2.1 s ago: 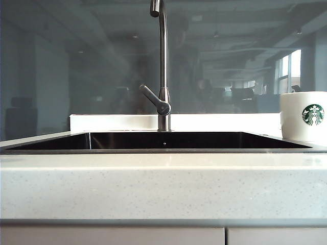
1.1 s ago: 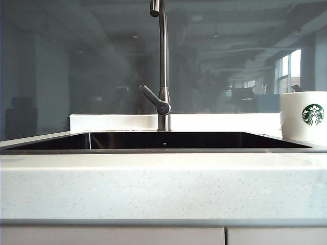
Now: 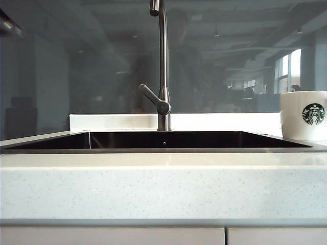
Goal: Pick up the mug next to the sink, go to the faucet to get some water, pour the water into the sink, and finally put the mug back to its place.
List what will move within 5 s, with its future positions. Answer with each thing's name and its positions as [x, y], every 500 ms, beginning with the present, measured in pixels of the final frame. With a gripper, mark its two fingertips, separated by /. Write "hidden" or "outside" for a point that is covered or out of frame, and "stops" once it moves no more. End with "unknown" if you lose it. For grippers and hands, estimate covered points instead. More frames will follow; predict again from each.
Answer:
white Starbucks mug: [306, 116] [306, 116] [305, 113] [226, 72] [150, 52] [151, 35] [152, 22] stops
left gripper: [24, 34]/[22, 32] [86, 82]/[84, 80] [79, 86]/[77, 85] [76, 93]/[74, 92] [97, 105]/[96, 103] [112, 108]/[110, 106] [126, 109]/[124, 107] [140, 103]/[138, 103] [153, 90]/[148, 95] [152, 84]/[145, 92] [148, 79]/[143, 89]
right gripper: outside [325, 104]/[326, 106] [317, 94]/[316, 99] [234, 54]/[235, 60] [158, 34]/[160, 40] [159, 16]/[162, 23] [159, 2]/[162, 9] stops

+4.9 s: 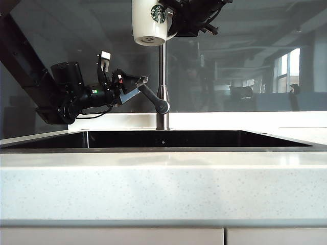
white Starbucks mug: [151, 20] [151, 19] [151, 19] [152, 20] [152, 20] [153, 21] [154, 22] [154, 23] [154, 23] [152, 23] [155, 37]
left gripper: [148, 79]/[143, 89] [148, 78]/[144, 88] [149, 76]/[143, 87] [150, 77]/[144, 85] [149, 83]/[144, 87] [149, 87]/[144, 89] [149, 88]/[145, 90] [150, 88]/[143, 88] [148, 88]/[142, 89] [132, 76]/[125, 85] [122, 65]/[123, 79]
right gripper: [158, 1]/[161, 8] [158, 0]/[161, 7] [159, 0]/[162, 7] [160, 0]/[163, 7] [160, 1]/[163, 7] [161, 1]/[164, 8] [161, 2]/[165, 9] [161, 3]/[165, 9] [161, 3]/[165, 9] [160, 3]/[163, 10] [162, 13]/[166, 21]

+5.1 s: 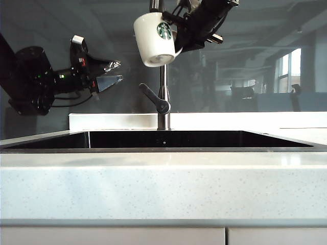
white Starbucks mug: [155, 40] [183, 60] [205, 67] [215, 55] [222, 36] [225, 28] [222, 29] [212, 38] [228, 25] [245, 36] [275, 66]
left gripper: [121, 63]/[123, 78] [121, 51]/[124, 66] [122, 47]/[126, 63] [125, 44]/[129, 62] [128, 43]/[131, 61] [127, 42]/[131, 61] [127, 42]/[131, 62] [127, 42]/[131, 62] [127, 39]/[130, 60] [127, 40]/[130, 60] [127, 52]/[129, 60]
right gripper: [162, 15]/[166, 23] [180, 37]/[185, 42] [196, 51]/[202, 51] [204, 44]/[209, 41] [213, 27]/[213, 23] [220, 20]/[214, 15] [217, 19]/[212, 15] [203, 22]/[208, 21] [233, 1]/[234, 6] [256, 12]/[255, 19] [285, 47]/[284, 52]

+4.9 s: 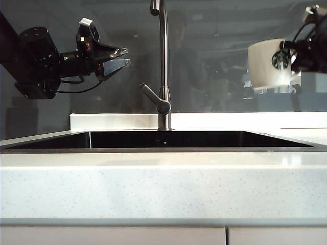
white Starbucks mug: [271, 64] [288, 71] [294, 81] [296, 99] [293, 107] [291, 112] [289, 114] stops
left gripper: [128, 51]/[130, 61] [125, 53]/[125, 55] [118, 17]/[119, 20] [118, 21]/[119, 23] [118, 20]/[119, 23] stops
right gripper: [281, 45]/[280, 51] [297, 53]/[296, 58] [302, 62]/[302, 67] [304, 81]/[304, 86] [302, 89]/[301, 94] [300, 95]/[300, 100] [299, 99]/[299, 102] [299, 101]/[301, 103] [306, 102]/[309, 104] [316, 92]/[319, 94] outside

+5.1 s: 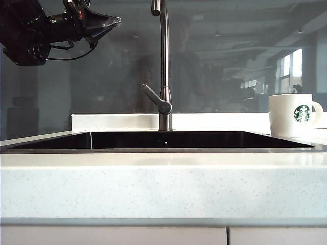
left gripper: [121, 19]/[121, 22] outside [112, 0]/[112, 0] [113, 0]/[113, 0] [92, 18]/[90, 15] outside outside outside outside outside outside

